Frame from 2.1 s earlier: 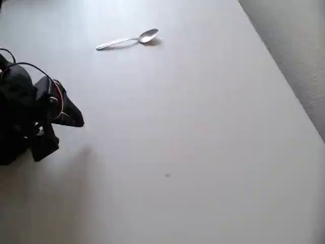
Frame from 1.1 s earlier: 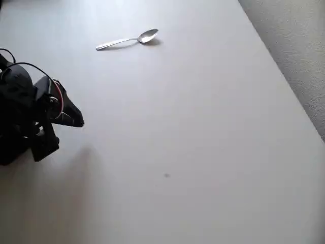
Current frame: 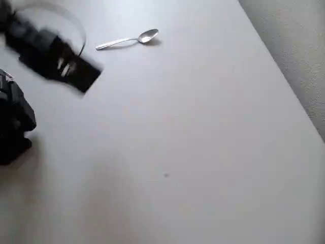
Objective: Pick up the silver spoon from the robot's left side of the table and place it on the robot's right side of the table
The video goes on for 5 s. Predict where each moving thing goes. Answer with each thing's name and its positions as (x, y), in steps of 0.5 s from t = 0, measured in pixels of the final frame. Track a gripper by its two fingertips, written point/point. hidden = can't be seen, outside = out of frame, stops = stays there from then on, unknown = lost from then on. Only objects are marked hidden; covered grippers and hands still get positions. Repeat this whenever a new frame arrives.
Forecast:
silver spoon: (129, 40) (129, 40) (129, 40) (129, 40) (128, 43) (128, 46) (128, 39) (129, 35) (138, 39) (146, 43) (152, 53)
black robot gripper: (76, 86)/(79, 79) (105, 44)/(112, 24) (118, 46)/(118, 26) (124, 48)/(124, 30) (126, 49)/(125, 37) (125, 47)/(125, 41) (123, 39)/(122, 34) (122, 36)/(121, 31) (120, 41)/(120, 36) (122, 45)/(122, 40) (129, 53)/(128, 48)

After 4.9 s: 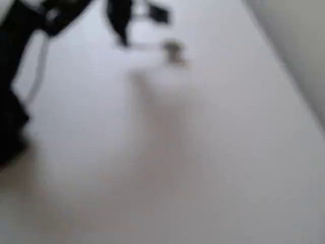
silver spoon: (149, 47) (160, 78) (171, 110) (178, 135) (182, 159) (187, 182) stops
black robot gripper: (126, 47)/(125, 43) (139, 74)/(139, 70) (152, 101)/(153, 97) (148, 124)/(150, 116) (141, 145)/(143, 133) (134, 166)/(136, 149) (46, 75)/(49, 68) (66, 95)/(67, 92) (76, 108)/(77, 104) (77, 110)/(78, 107) (77, 110)/(78, 107)

